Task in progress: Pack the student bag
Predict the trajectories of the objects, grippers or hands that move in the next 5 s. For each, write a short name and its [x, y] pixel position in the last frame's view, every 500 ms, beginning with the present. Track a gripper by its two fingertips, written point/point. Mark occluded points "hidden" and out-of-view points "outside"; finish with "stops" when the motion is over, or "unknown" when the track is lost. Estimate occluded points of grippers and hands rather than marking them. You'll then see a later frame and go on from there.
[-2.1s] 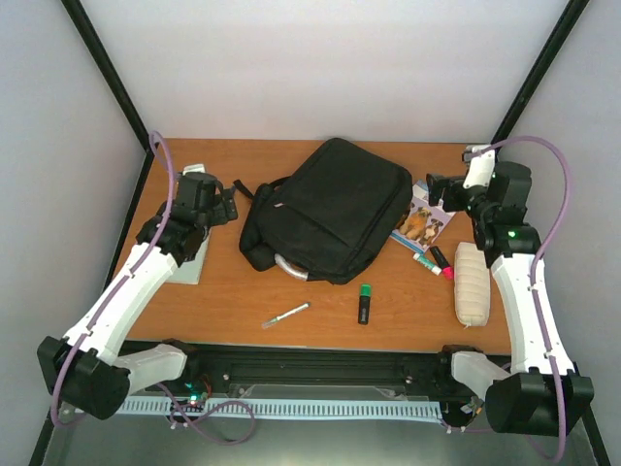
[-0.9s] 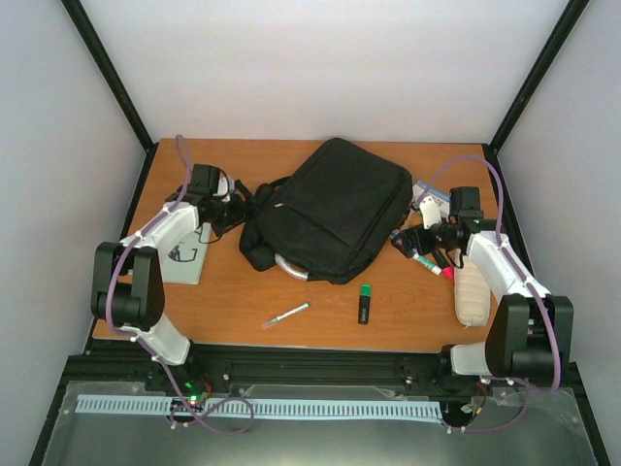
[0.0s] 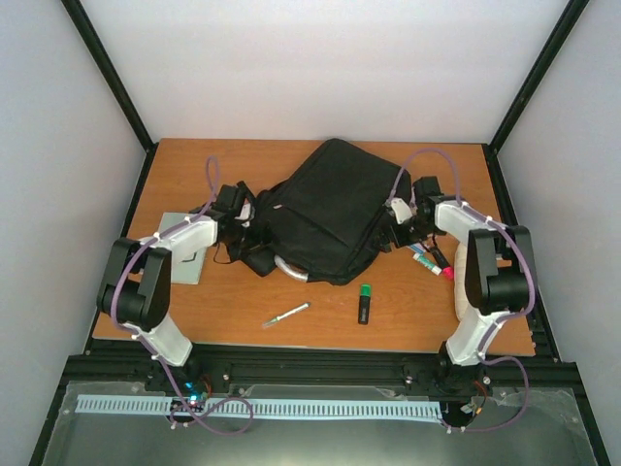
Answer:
black backpack: [326, 214] [313, 211] stops
left gripper: [262, 249]/[271, 230] [260, 257]/[266, 247] [273, 262]/[277, 252] [277, 265]/[280, 255] [271, 245]/[269, 218] [318, 229]/[321, 204] [361, 217]/[367, 193] [394, 210]/[400, 188] [407, 223]/[409, 203] stops
right gripper: [379, 250]/[374, 235] [362, 228]/[356, 216] [366, 216]/[361, 204] [370, 216]/[364, 204] [419, 219]/[416, 197] [428, 232]/[427, 209] [434, 240]/[433, 217] [434, 239]/[433, 217] [434, 243]/[434, 223] [434, 239]/[436, 219] [434, 231]/[437, 213]

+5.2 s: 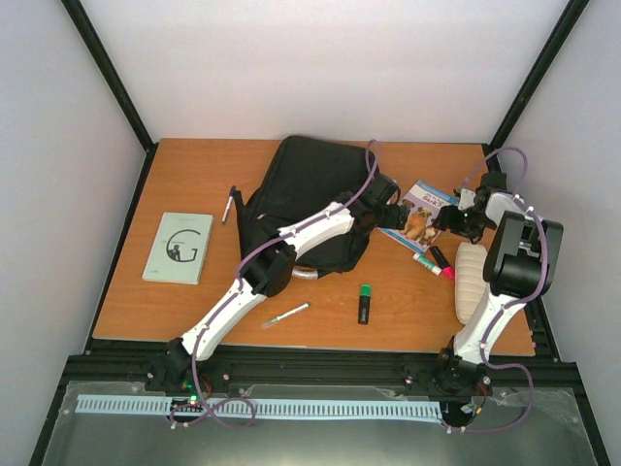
book with dogs on the cover: [419, 217] [414, 217] [411, 218] [410, 218] [410, 218] [412, 218] [415, 219] [412, 209] [374, 207] [341, 204] [353, 189]
left gripper: [407, 227]/[408, 207] [402, 231]/[404, 212] [401, 229]/[402, 210] [402, 223]/[403, 204] [402, 229]/[404, 209] [405, 224]/[403, 211] [406, 229]/[404, 223] [404, 221]/[403, 216] [362, 225]/[361, 221] [325, 228]/[325, 224] [334, 216]/[334, 212]
right gripper: [434, 227]/[438, 210] [423, 222]/[427, 206] [421, 220]/[424, 204] [423, 220]/[426, 203] [425, 226]/[428, 207] [427, 224]/[428, 205] [427, 224]/[428, 205] [435, 220]/[438, 203] [423, 214]/[424, 204] [407, 209]/[407, 205] [378, 202]/[378, 198]

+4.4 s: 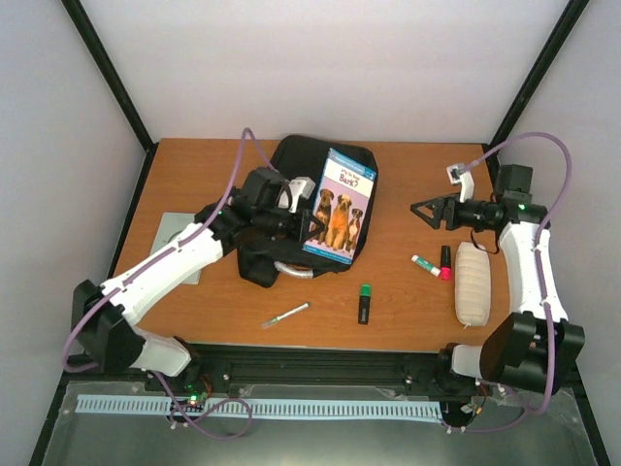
black backpack: [310, 208] [310, 208] [310, 208] [310, 208] [310, 208] [310, 208] [310, 208] [310, 208] [315, 207] [323, 206] [323, 206]
book with dogs on the cover: [340, 206] [351, 191] [356, 181] [356, 180] [356, 183] [363, 197] [371, 215] [375, 219] [379, 218] [384, 216] [385, 215]
left gripper: [324, 229]/[324, 225] [333, 217]/[333, 214] [336, 210]/[336, 206] [334, 208]/[334, 204] [334, 208]/[334, 204] [323, 216]/[324, 207] [289, 232]/[291, 216] [261, 249]/[263, 233] [276, 258]/[279, 244] [298, 257]/[302, 244] [292, 250]/[297, 236]
right gripper: [411, 210]/[411, 206] [382, 203]/[382, 199] [370, 200]/[370, 196] [371, 199]/[371, 196] [372, 195]/[372, 191] [376, 205]/[376, 202] [383, 224]/[383, 220] [386, 229]/[386, 225] [389, 228]/[389, 224] [394, 226]/[394, 222] [395, 226]/[395, 222]

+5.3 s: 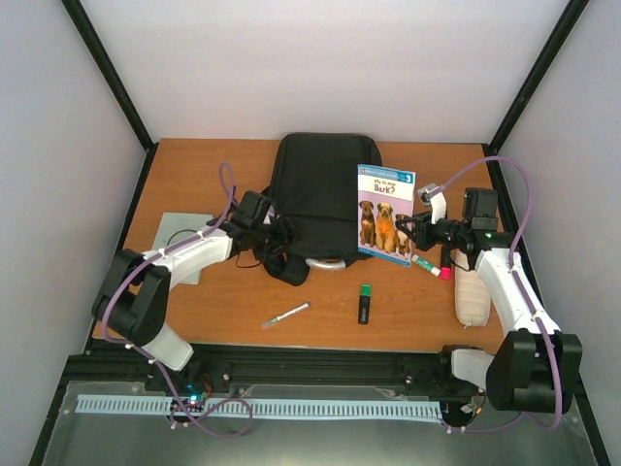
black backpack: [323, 206] [326, 203] [327, 202] [329, 200] [329, 196] [331, 192] [334, 193] [333, 193] [324, 192] [315, 192] [315, 193]
book with dogs on the cover: [386, 215] [386, 215] [386, 215] [386, 215] [392, 203] [377, 228] [364, 269] [361, 264] [357, 251] [352, 256] [350, 261]
left gripper: [288, 245]/[294, 231] [288, 247]/[293, 235] [292, 245]/[297, 232] [310, 246]/[312, 241] [310, 220]/[312, 215] [315, 206]/[316, 201] [311, 213]/[312, 208] [311, 211]/[312, 206] [307, 210]/[308, 206] [306, 216]/[307, 211] [310, 220]/[310, 215]
right gripper: [396, 225]/[396, 221] [396, 225]/[396, 221] [396, 225]/[396, 221] [396, 225]/[396, 221] [402, 214]/[402, 210] [390, 233]/[390, 229] [379, 268]/[379, 265] [376, 262]/[376, 259] [372, 251]/[372, 248] [366, 256]/[366, 252] [364, 259]/[364, 256]

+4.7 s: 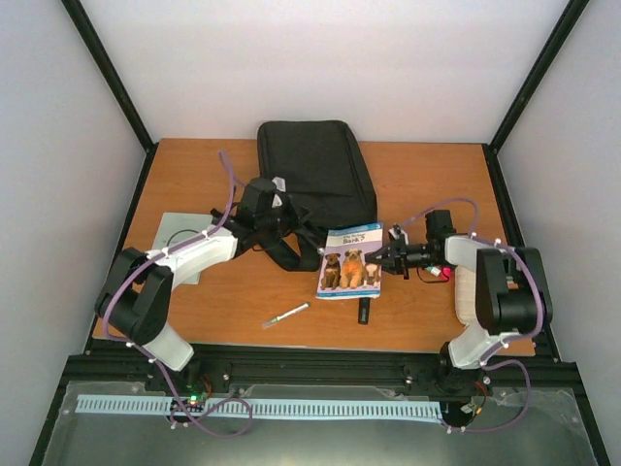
book with dogs on the cover: [350, 261] [350, 260] [349, 259] [349, 259] [348, 259] [348, 259] [348, 259] [348, 260] [350, 258] [350, 247] [347, 247]
left gripper: [308, 219]/[309, 215] [312, 221]/[312, 216] [316, 223]/[316, 218] [332, 235]/[333, 225] [324, 245]/[335, 234] [327, 253]/[341, 242] [335, 253]/[347, 244] [335, 242]/[343, 236] [333, 228]/[339, 224] [326, 213]/[330, 210] [327, 221]/[332, 218]
right gripper: [365, 259]/[365, 255] [364, 260]/[364, 256] [362, 260]/[362, 256] [361, 259]/[361, 255] [361, 258]/[361, 254] [361, 258]/[361, 254] [361, 258]/[361, 254] [361, 258]/[361, 254] [364, 257]/[364, 253] [364, 246]/[364, 242] [359, 246]/[359, 242]

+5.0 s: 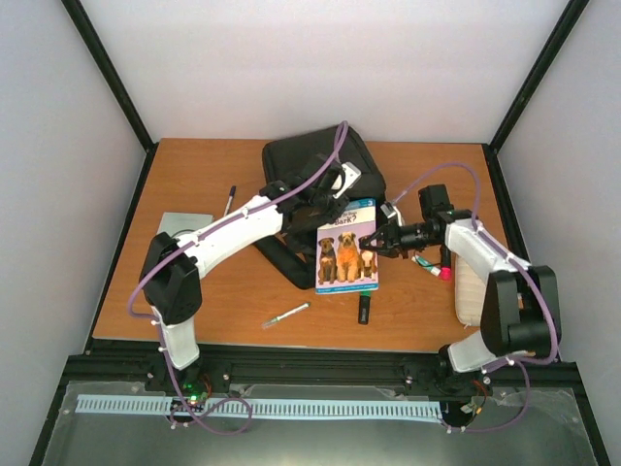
black backpack: [321, 201] [326, 199] [326, 204] [328, 207] [330, 209] [331, 210] [333, 205] [335, 200] [333, 207] stops
right gripper: [359, 246]/[359, 242] [355, 242]/[355, 237] [359, 241]/[359, 233] [380, 254]/[378, 236] [369, 289]/[374, 270] [349, 292]/[353, 272] [341, 283]/[347, 265] [342, 281]/[348, 264] [352, 291]/[357, 273] [354, 293]/[359, 275] [350, 279]/[354, 267]

